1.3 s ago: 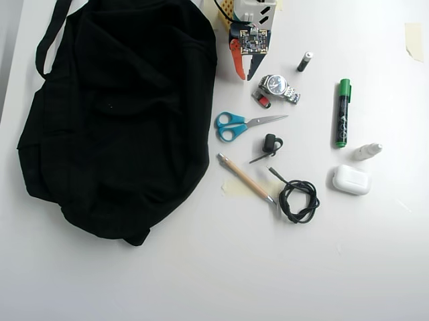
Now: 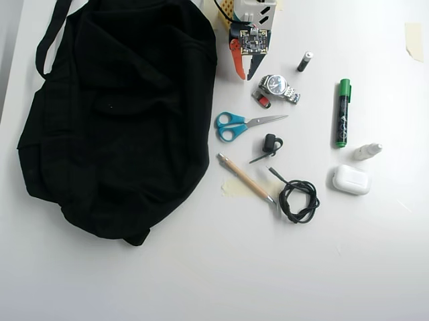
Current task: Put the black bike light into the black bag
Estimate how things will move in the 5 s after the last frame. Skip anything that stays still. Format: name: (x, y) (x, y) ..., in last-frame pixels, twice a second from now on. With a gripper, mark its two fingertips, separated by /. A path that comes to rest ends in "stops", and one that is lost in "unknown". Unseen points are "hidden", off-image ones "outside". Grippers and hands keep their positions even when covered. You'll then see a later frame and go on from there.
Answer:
orange and grey gripper: (243, 79)/(249, 80) (244, 84)/(249, 85) (257, 80)/(262, 80) (272, 79)/(277, 79) (267, 109)/(277, 106) (255, 139)/(273, 132) (253, 148)/(280, 137) (259, 147)/(287, 135) (249, 149)/(281, 138) (245, 152)/(279, 142) (256, 151)/(279, 143)

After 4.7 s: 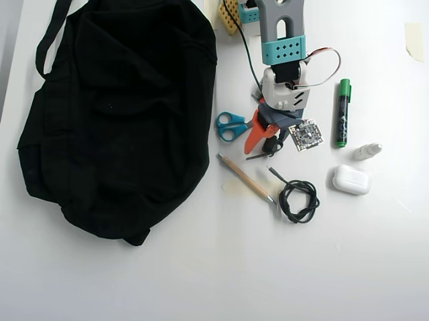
black bike light with strap: (269, 146) (271, 145) (251, 123) (231, 100) (158, 102) (123, 92) (121, 102) stops
orange and grey gripper: (246, 154)/(280, 144) (262, 149)/(278, 142) (241, 128)/(260, 124) (219, 107)/(243, 106) (149, 101)/(168, 108) (111, 66)/(129, 86) (185, 46)/(203, 56) (261, 39)/(266, 39) (259, 73)/(263, 73) (252, 83)/(257, 83) (249, 80)/(253, 81)

